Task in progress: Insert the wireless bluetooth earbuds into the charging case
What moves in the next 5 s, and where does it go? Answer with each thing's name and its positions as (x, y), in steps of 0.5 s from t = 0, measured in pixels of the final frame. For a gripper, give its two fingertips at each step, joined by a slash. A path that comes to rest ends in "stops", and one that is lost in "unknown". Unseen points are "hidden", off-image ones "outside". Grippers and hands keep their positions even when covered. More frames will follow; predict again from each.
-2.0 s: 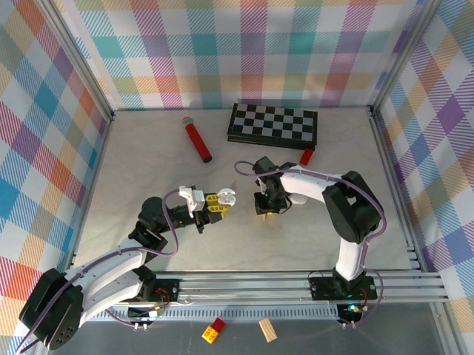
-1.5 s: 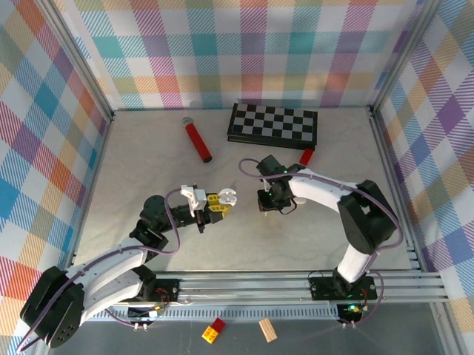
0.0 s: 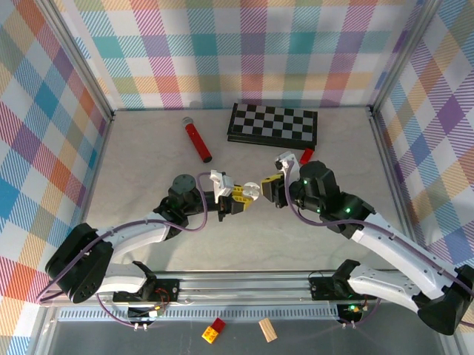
robot's right gripper: (261, 183)/(265, 181) (254, 183)/(257, 180) (253, 183)/(257, 181) (251, 185)/(254, 182) (252, 184)/(256, 182) (247, 192)/(253, 185) (251, 189)/(265, 177) (249, 190)/(264, 181) (250, 190)/(266, 180) (250, 187)/(265, 180) (247, 185)/(263, 177)

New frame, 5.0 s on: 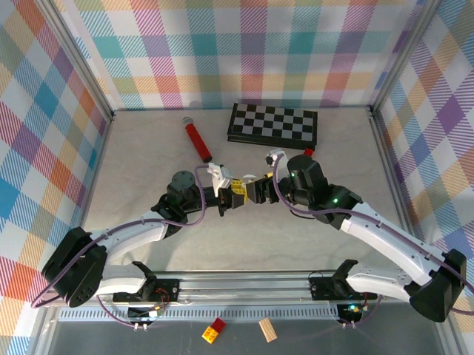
round white charging case: (250, 184) (250, 185) (250, 185) (237, 182) (218, 177) (202, 171) (191, 167) (177, 162) (171, 161) stops
white earbud: (247, 186) (247, 186) (247, 187) (239, 189) (230, 192) (230, 192) (230, 192) hidden hidden (229, 195) (232, 198)
robot's left gripper: (250, 189)/(251, 193) (251, 190)/(252, 193) (251, 191)/(252, 194) (241, 187)/(243, 191) (216, 181)/(219, 184) (204, 175)/(206, 177) (194, 171)/(197, 173) (180, 167)/(183, 168) (172, 166)/(175, 166) stops
robot's right gripper: (247, 185)/(263, 178) (252, 185)/(268, 178) (250, 184)/(266, 178) (258, 182)/(275, 174) (254, 184)/(272, 185) (224, 182)/(240, 181) (217, 187)/(232, 186) (218, 199)/(232, 197) (223, 186)/(234, 184) (224, 193)/(231, 192) (227, 195)/(232, 194)

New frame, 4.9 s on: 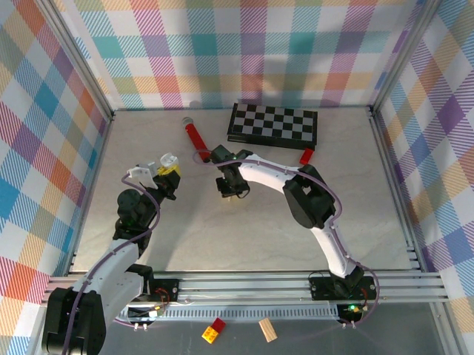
round white charging case: (169, 161) (172, 162) (174, 163) (175, 163) (175, 163) (176, 164) (187, 168) (213, 175) (238, 181) (255, 184) (256, 185)
white earbud: (230, 197) (246, 208) (259, 221) (260, 221) (260, 221) (260, 220) hidden hidden hidden hidden hidden
robot's left gripper: (172, 166)/(175, 166) (175, 167)/(178, 168) (177, 168)/(180, 169) (178, 168)/(181, 169) (178, 168)/(181, 169) (178, 168)/(181, 169) (185, 172)/(188, 173) (217, 181)/(220, 183) (241, 186)/(243, 189) (256, 190)/(258, 193) (257, 190)/(259, 194)
robot's right gripper: (227, 195)/(231, 194) (244, 206)/(249, 204) (256, 217)/(262, 215) (256, 217)/(265, 215) (256, 217)/(262, 216) (256, 218)/(260, 218) (256, 203)/(261, 202) (259, 181)/(264, 180) (259, 178)/(263, 177) (255, 180)/(259, 179) (256, 180)/(259, 179)

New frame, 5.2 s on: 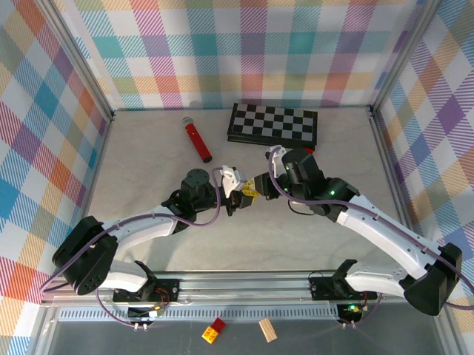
robot's right gripper: (255, 180)/(259, 179) (255, 180)/(258, 179) (253, 179)/(257, 178) (252, 179)/(256, 178) (251, 179)/(259, 176) (255, 176)/(269, 171) (253, 180)/(264, 177) (255, 182)/(263, 179) (258, 184)/(265, 180) (259, 188)/(262, 184) (258, 192)/(261, 187)

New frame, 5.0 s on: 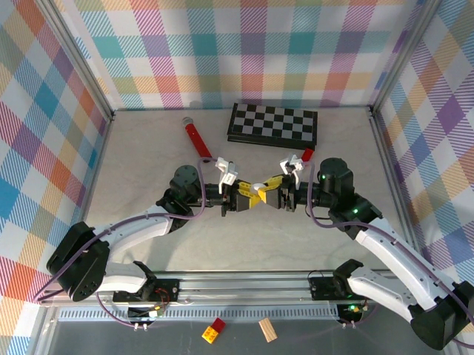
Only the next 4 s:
round white charging case: (258, 189) (258, 190) (259, 192) (260, 196) (262, 201) stops
robot's left gripper: (260, 195)/(260, 198) (260, 196)/(260, 199) (253, 185)/(256, 202) (232, 188)/(243, 213) (228, 194)/(241, 218) (222, 190)/(237, 211) (174, 177)/(200, 187) (158, 183)/(183, 186) (153, 172)/(178, 171)
robot's right gripper: (258, 192)/(261, 187) (259, 194)/(260, 191) (260, 192)/(262, 190) (261, 196)/(264, 195) (261, 202)/(264, 202) (261, 198)/(272, 199) (280, 175)/(306, 171) (316, 177)/(342, 178) (315, 172)/(338, 173)

